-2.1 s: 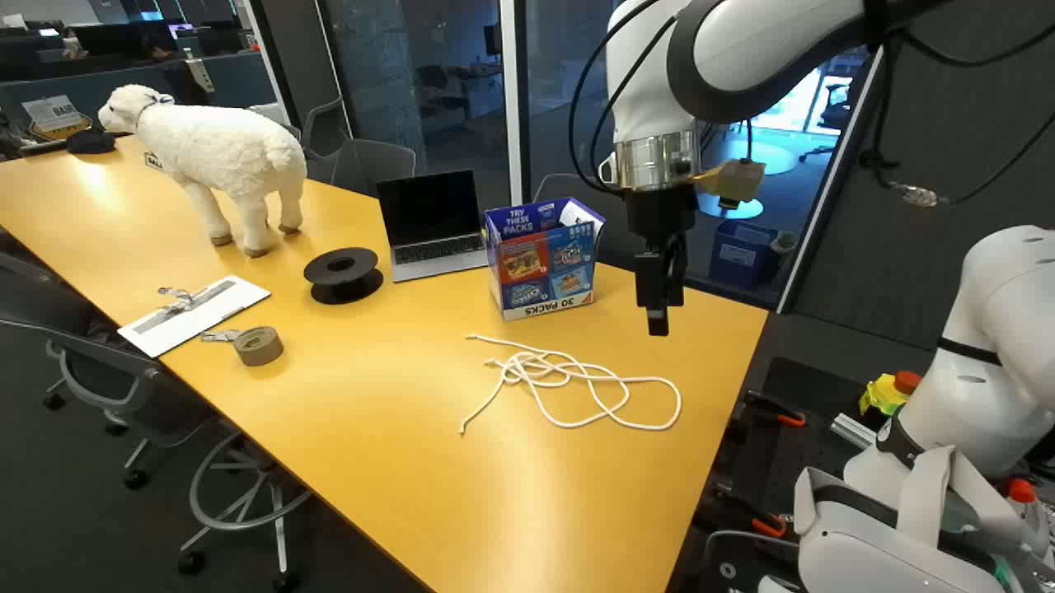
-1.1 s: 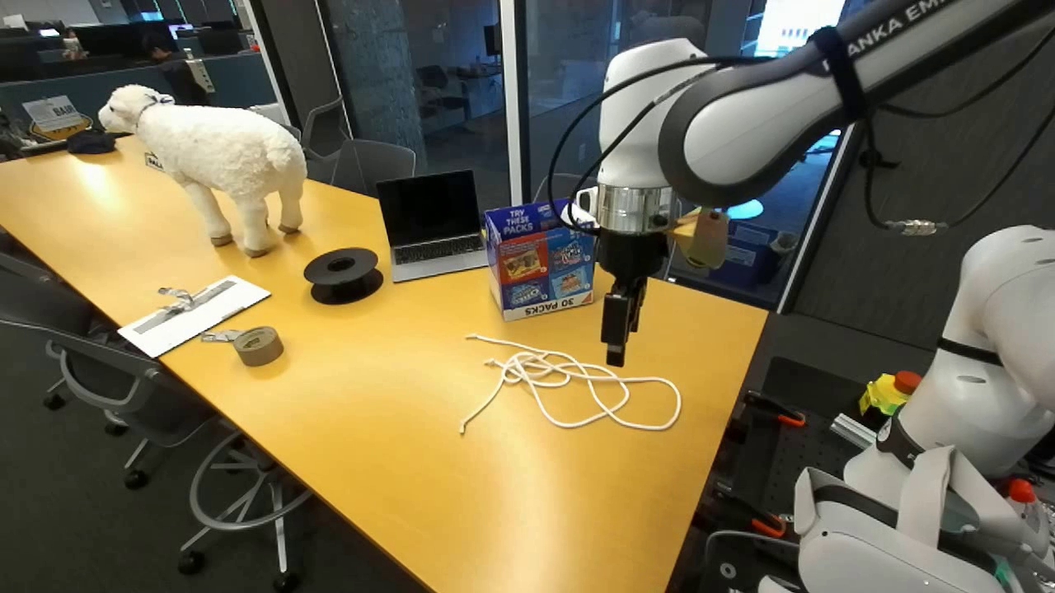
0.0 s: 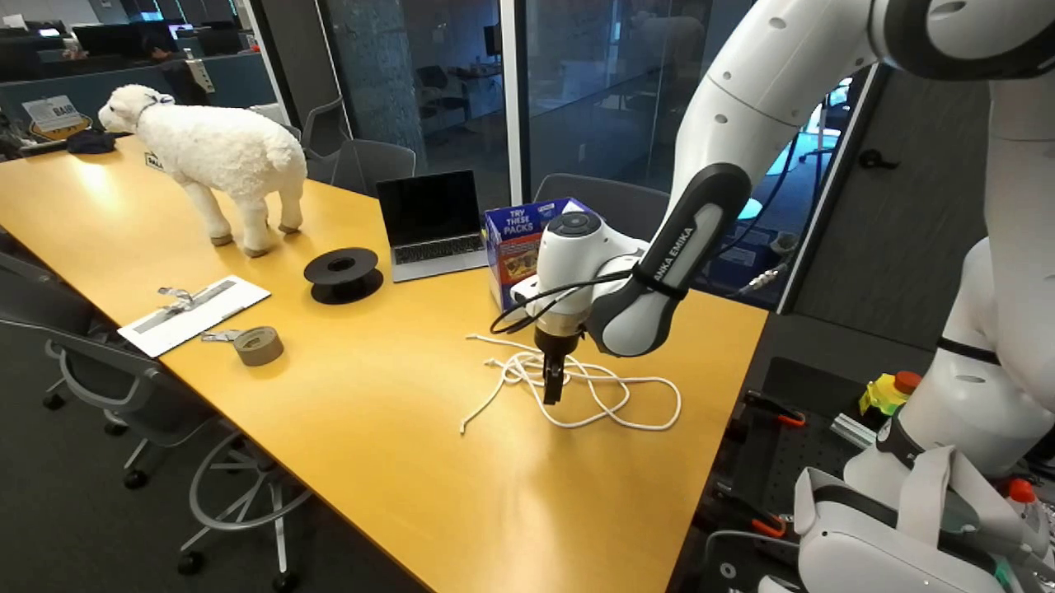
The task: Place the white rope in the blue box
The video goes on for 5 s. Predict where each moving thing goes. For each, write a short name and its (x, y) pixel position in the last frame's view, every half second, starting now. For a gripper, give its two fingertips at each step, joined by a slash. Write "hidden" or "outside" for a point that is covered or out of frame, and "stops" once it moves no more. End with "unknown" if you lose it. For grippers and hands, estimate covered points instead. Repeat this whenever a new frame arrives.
white rope: (569, 385) (569, 385) (569, 385) (569, 385) (569, 385) (569, 385) (569, 385) (569, 385) (567, 382) (564, 377) (555, 355)
gripper: (548, 366)/(549, 403) (545, 355)/(544, 390) (540, 350)/(538, 383) (543, 345)/(539, 376) (545, 347)/(539, 377) (546, 346)/(538, 375) (550, 347)/(541, 374) (551, 350)/(542, 377) (544, 356)/(539, 368) (542, 360)/(540, 363) (537, 320)/(535, 322)

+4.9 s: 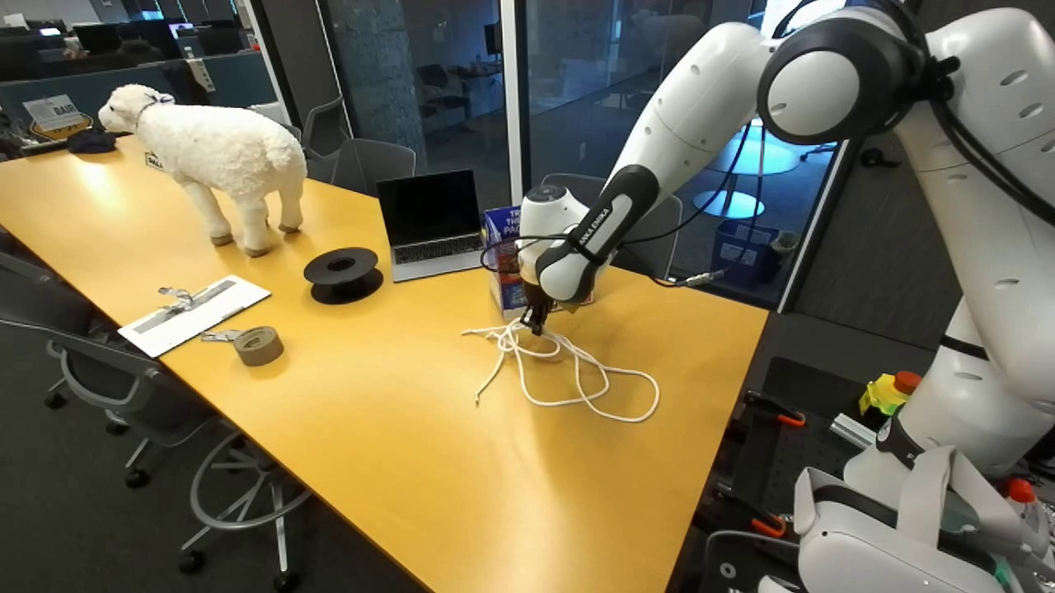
white rope: (557, 362) (534, 291) (518, 212) (526, 171) (526, 155) (526, 147) (528, 157) (530, 173) (531, 188) (532, 204) (533, 220)
gripper: (539, 330)/(537, 333) (528, 242)/(525, 245) (522, 139)/(518, 142) (528, 76)/(524, 78) (535, 66)/(531, 68) (538, 52)/(533, 53) (536, 64)/(531, 65) (534, 84)/(529, 85) (534, 103)/(530, 104) (536, 127)/(532, 128) (538, 151)/(534, 152)

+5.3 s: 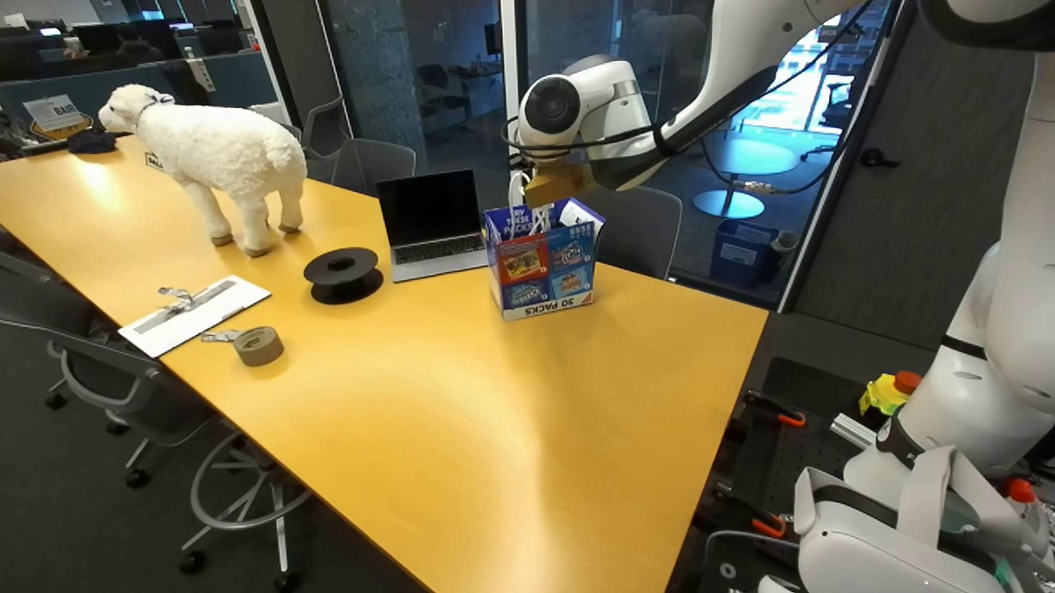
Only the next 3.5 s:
gripper: (539, 162)/(535, 163) (546, 163)/(529, 169) (562, 168)/(525, 185) (601, 189)/(567, 211) (643, 151)/(609, 169) (766, 69)/(744, 90) (835, 66)/(835, 83) (825, 126)/(835, 143)

